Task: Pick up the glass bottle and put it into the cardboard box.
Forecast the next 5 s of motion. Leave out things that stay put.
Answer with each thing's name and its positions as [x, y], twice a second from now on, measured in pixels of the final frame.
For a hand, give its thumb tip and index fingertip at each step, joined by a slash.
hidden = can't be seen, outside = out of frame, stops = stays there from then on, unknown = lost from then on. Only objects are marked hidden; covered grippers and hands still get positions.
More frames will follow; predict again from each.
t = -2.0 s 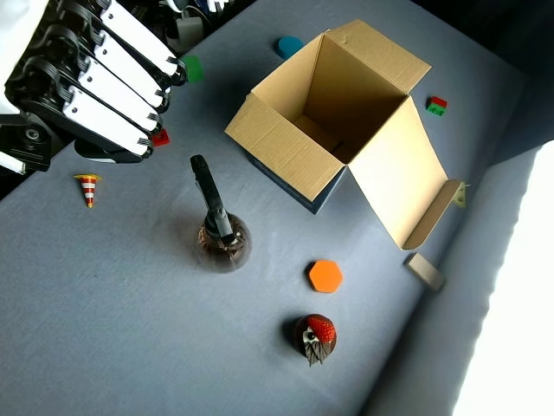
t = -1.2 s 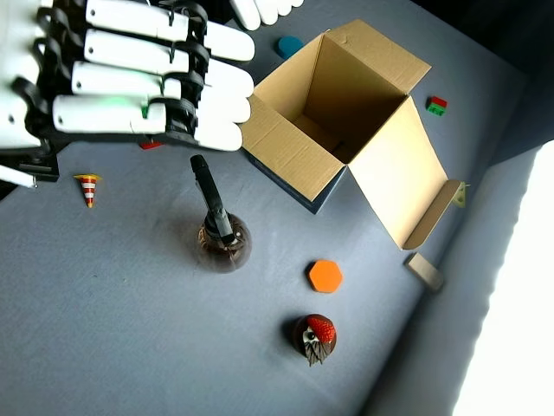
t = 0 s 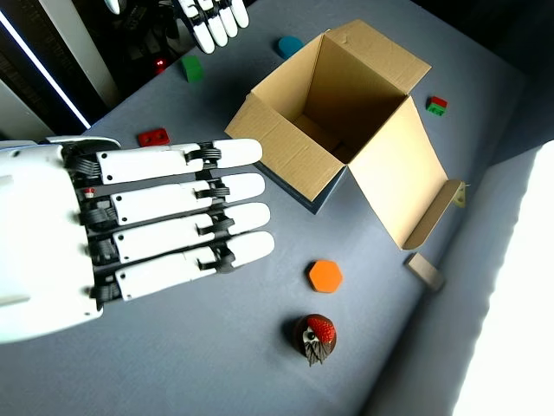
brown glass spray bottle with black trigger: [220, 228] [220, 228] [220, 228] [219, 228] [218, 227] [218, 227] [215, 227] [215, 231] [219, 231] [234, 205] hidden
left robot hand: [114, 147]/[261, 151] [154, 181]/[291, 195] [178, 206]/[300, 223] [191, 211]/[305, 229] [197, 213]/[306, 229] [199, 217]/[296, 229] [199, 223]/[265, 231] [195, 221]/[247, 228] [183, 214]/[249, 217] [187, 182]/[259, 177] [219, 118]/[285, 101]
right robot hand: [116, 13]/[209, 52] [136, 32]/[225, 67] [139, 49]/[227, 81] [127, 55]/[216, 86] [119, 61]/[209, 91] [122, 70]/[210, 101] [128, 79]/[213, 111] [137, 84]/[219, 115] [138, 87]/[220, 117] [137, 88]/[220, 118] outside

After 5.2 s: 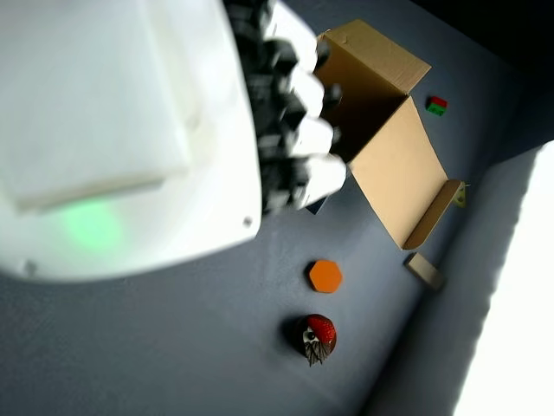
brown glass spray bottle with black trigger: hidden hidden [322, 66] [330, 57] [338, 57] [338, 76] [338, 88] [337, 96] [335, 97] stops
left robot hand: [238, 87]/[299, 65] [280, 51]/[340, 27] [303, 38]/[361, 16] [312, 30]/[370, 10] [319, 30]/[377, 13] [320, 49]/[376, 34] [318, 65]/[374, 49] [317, 70]/[379, 53] [316, 52]/[390, 35] [316, 34]/[400, 17] [264, 61]/[335, 57]
right robot hand: outside outside outside outside [143, 89]/[225, 119] [143, 89]/[225, 119] [144, 88]/[225, 119] [147, 86]/[228, 115] [145, 76]/[223, 102] [143, 67]/[217, 89] [141, 54]/[203, 69]

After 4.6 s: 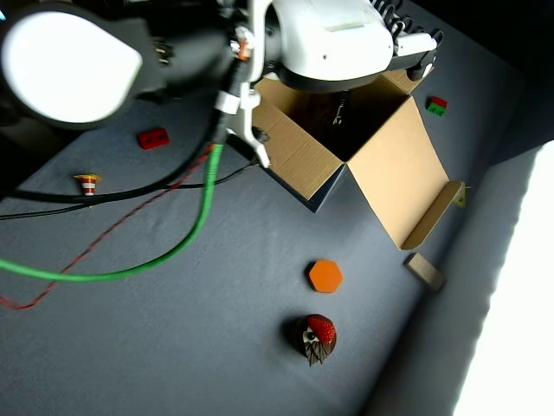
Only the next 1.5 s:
left robot hand: [316, 30]/[403, 13] [251, 69]/[318, 68] [186, 107]/[233, 124] [147, 130]/[182, 157]
right robot hand: [143, 65]/[216, 87] [141, 51]/[200, 65] [139, 37]/[184, 43] [138, 29]/[174, 29]

